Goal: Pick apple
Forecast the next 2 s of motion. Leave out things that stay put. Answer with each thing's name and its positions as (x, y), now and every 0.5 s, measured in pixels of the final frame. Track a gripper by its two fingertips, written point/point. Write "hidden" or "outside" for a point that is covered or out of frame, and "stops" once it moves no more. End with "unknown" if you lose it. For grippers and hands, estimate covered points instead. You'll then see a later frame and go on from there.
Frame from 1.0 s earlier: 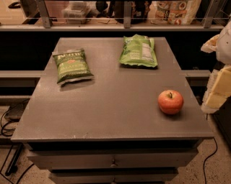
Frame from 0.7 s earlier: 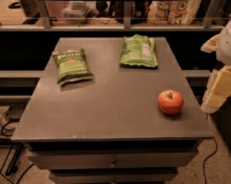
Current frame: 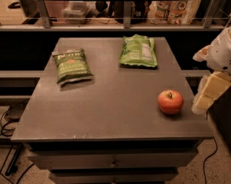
robot gripper: (197, 111)/(194, 58) (188, 118)/(187, 69) (178, 125)/(178, 79) (171, 125)/(171, 88) (165, 114)/(167, 92)

